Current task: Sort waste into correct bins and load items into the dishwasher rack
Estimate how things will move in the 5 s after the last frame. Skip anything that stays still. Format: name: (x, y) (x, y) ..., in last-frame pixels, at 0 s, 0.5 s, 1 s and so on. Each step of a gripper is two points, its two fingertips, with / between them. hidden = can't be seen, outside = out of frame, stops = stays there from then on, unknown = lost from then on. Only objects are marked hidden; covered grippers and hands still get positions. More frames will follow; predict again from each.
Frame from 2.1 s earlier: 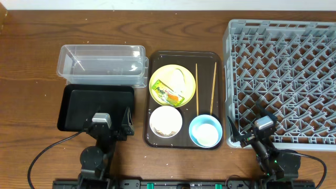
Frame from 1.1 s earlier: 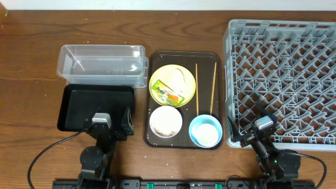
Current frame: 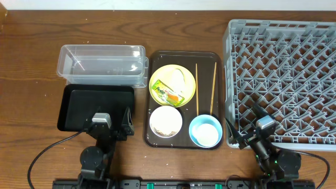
white cup: (207, 134) (207, 134) (207, 134) (207, 134) (207, 134) (207, 133) (207, 131) (194, 105) (186, 101) (187, 101) (224, 96)
left gripper: (99, 107)/(128, 107) (99, 107)/(128, 107) (112, 105)/(139, 111) (138, 102)/(151, 109) (164, 101)/(165, 109) (181, 111)/(180, 119) (198, 122)/(194, 130) (179, 100)/(180, 105) (172, 97)/(172, 101) (173, 98)/(173, 102) (171, 98)/(171, 103)
right gripper: (226, 119)/(253, 103) (236, 117)/(267, 102) (229, 98)/(234, 91) (228, 94)/(228, 89) (229, 94)/(229, 89) (229, 94)/(229, 89) (230, 94)/(230, 90) (221, 99)/(221, 89) (199, 117)/(199, 89) (186, 116)/(191, 90) (221, 108)/(231, 90)

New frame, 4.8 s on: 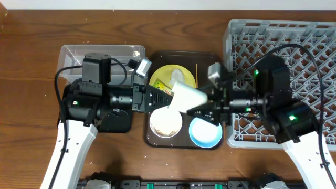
white cup: (188, 98) (277, 92) (276, 104) (276, 114) stops
white bowl: (166, 122) (166, 122) (166, 122) (166, 122) (165, 121) (158, 117) (138, 107) (118, 95) (114, 90) (117, 97) (127, 104)
leftover rice: (166, 123) (166, 123) (166, 123) (166, 123) (165, 123) (158, 118) (137, 109) (112, 114) (109, 111) stops
left gripper: (173, 96)/(173, 102) (167, 101)/(167, 105) (173, 109)/(171, 113) (179, 116)/(175, 121) (183, 120)/(177, 122) (175, 117)/(170, 117) (148, 99)/(145, 103) (116, 85)/(113, 89) (110, 81)/(108, 86) (113, 87)/(112, 91) (126, 95)/(124, 99)
right gripper: (187, 112)/(195, 89) (271, 102)/(284, 90) (266, 99)/(276, 88) (257, 96)/(262, 86) (234, 91)/(234, 87) stops

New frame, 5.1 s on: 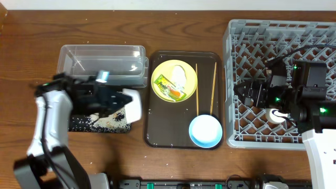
white bowl: (132, 106) (143, 113) (154, 120) (163, 125) stops
green snack wrapper: (170, 88) (170, 88) (170, 88) (166, 86) (146, 80) (125, 73) (114, 66) stops
crumpled white napkin: (178, 77) (178, 77) (178, 77) (178, 76) (177, 75) (176, 74) (175, 74) hidden hidden (111, 63) (111, 63)
left gripper: (132, 97)/(130, 101) (145, 89)/(144, 96) (158, 81)/(157, 90) (165, 74)/(164, 85) (148, 70)/(145, 78) (131, 67)/(126, 71) (171, 64)/(167, 75) (177, 74)/(174, 79) (144, 57)/(140, 61) (157, 66)/(155, 85) (176, 97)/(171, 116)

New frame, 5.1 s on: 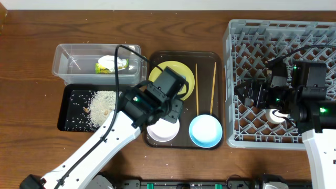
yellow plate: (172, 82) (172, 82) (172, 82) (172, 82) (172, 82) (172, 82) (172, 82) (172, 82) (172, 82) (172, 82) (200, 71)
left gripper: (179, 101)/(173, 121) (158, 105)/(154, 129) (148, 98)/(147, 123) (124, 89)/(134, 105) (97, 102)/(124, 102) (100, 105)/(126, 105) stops
right gripper: (234, 91)/(234, 87) (233, 90)/(233, 86) (233, 90)/(233, 86) (233, 90)/(233, 86) (233, 90)/(233, 86) (233, 90)/(233, 86) (233, 90)/(233, 86) (220, 89)/(220, 84) (196, 88)/(194, 81) (183, 92)/(184, 84) (209, 85)/(210, 78)

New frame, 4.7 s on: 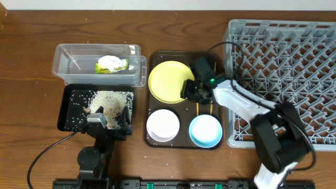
blue bowl: (205, 131) (205, 131) (205, 131) (205, 131) (205, 131) (205, 131) (212, 118) (228, 83) (244, 49) (276, 46) (279, 55)
yellow plate: (172, 82) (224, 62) (276, 42) (309, 36) (303, 48) (295, 58) (289, 64) stops
right gripper: (183, 96)/(185, 88) (232, 77)/(232, 69) (280, 58)/(279, 51) (312, 50)/(310, 44) (281, 74)/(280, 67) (232, 104)/(233, 97) (210, 110)/(212, 103) (229, 80)/(231, 73) (248, 50)/(250, 42) (283, 51)/(284, 45) (286, 60)/(289, 54)

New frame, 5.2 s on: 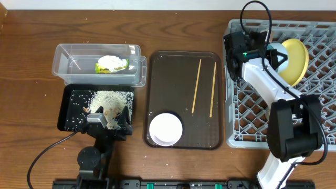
white bowl: (166, 129) (166, 129) (166, 129) (165, 131) (191, 96) (250, 48) (308, 24) (281, 28) (262, 43) (256, 50) (255, 50)
blue bowl: (277, 58) (267, 65) (262, 73) (262, 73) (262, 73) (262, 73) (262, 73) hidden (262, 73) stops
right gripper: (284, 61)/(287, 56) (265, 74)/(270, 64) (220, 85)/(225, 73) (185, 115)/(190, 109) (198, 94)/(202, 88) (254, 53)/(257, 47) (308, 39)/(312, 33) (283, 36)/(288, 30) (264, 48)/(272, 37) (231, 64)/(235, 47) (200, 84)/(196, 68)

